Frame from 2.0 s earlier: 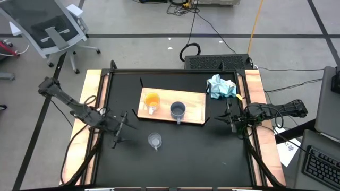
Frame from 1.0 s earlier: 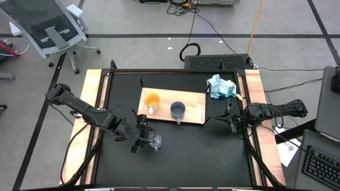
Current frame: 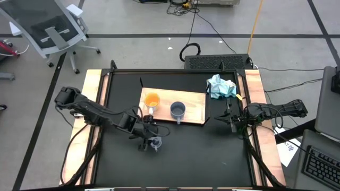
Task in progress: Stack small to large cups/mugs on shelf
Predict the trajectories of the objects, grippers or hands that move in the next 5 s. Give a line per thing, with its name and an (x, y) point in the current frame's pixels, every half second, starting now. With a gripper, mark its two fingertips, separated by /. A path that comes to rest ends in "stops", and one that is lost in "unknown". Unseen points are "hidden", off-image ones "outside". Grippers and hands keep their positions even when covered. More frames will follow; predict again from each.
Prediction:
small clear plastic cup: (155, 141) (155, 141) (155, 141) (155, 141) (156, 142) (156, 143) (157, 144) (158, 146) (161, 141) (161, 140) (169, 142)
left gripper: (157, 138)/(154, 143) (156, 137)/(154, 143) (156, 138)/(155, 143) (156, 138)/(155, 143) (157, 139)/(156, 143) (157, 139)/(156, 143) (158, 141)/(157, 144) (159, 143)/(159, 146) (162, 138)/(162, 142) (162, 138)/(162, 141) (170, 139)/(170, 143)

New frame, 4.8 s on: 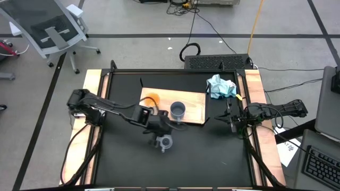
small clear plastic cup: (164, 142) (176, 143) (184, 141) (183, 144) (181, 146) (180, 148) stops
left gripper: (166, 139)/(165, 142) (177, 140)/(177, 143) (184, 139)/(184, 142) (183, 142)/(183, 145) (182, 144)/(181, 147) (180, 146)/(180, 149) stops

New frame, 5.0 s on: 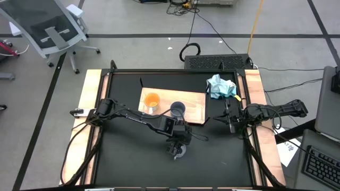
left gripper: (181, 145)/(178, 151) (180, 144)/(177, 151) (164, 138)/(161, 146) (149, 132)/(146, 141) (139, 124)/(137, 133) (130, 117)/(128, 126) (127, 115)/(125, 121) (123, 112)/(122, 116) (121, 111)/(121, 113) (123, 116)/(123, 117) (127, 120)/(127, 121)

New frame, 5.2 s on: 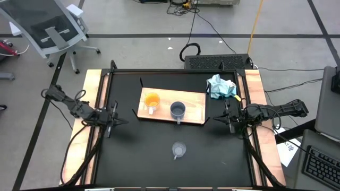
right gripper: (213, 118)/(213, 119) (212, 118)/(212, 119) (214, 120)/(214, 121) (211, 123)/(211, 124) (208, 126)/(208, 127) (211, 129)/(208, 132) (204, 136)/(206, 141) (196, 138)/(198, 144) (184, 136)/(186, 140) (171, 139)/(173, 140) (170, 142)/(172, 144)

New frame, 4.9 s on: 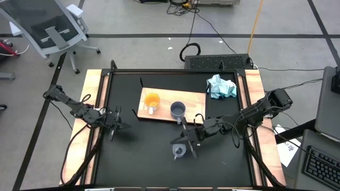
right gripper: (170, 142)/(172, 144) (171, 143)/(172, 144) (174, 134)/(177, 137) (177, 142)/(179, 148) (178, 144)/(179, 151) stops

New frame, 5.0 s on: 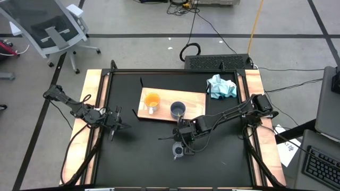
small clear plastic cup: (179, 150) (180, 148) (180, 148) (180, 148) (180, 148) (180, 148) (181, 147) (181, 147) (183, 147) (185, 147) (186, 144)
right gripper: (178, 145)/(180, 151) (179, 145)/(180, 150) (179, 145)/(180, 149) (179, 145)/(180, 149) (179, 145)/(180, 149) (179, 146)/(180, 149) (180, 145)/(181, 148) (181, 145)/(181, 148) (182, 145)/(183, 147) (184, 144)/(184, 147) (185, 142)/(185, 144)

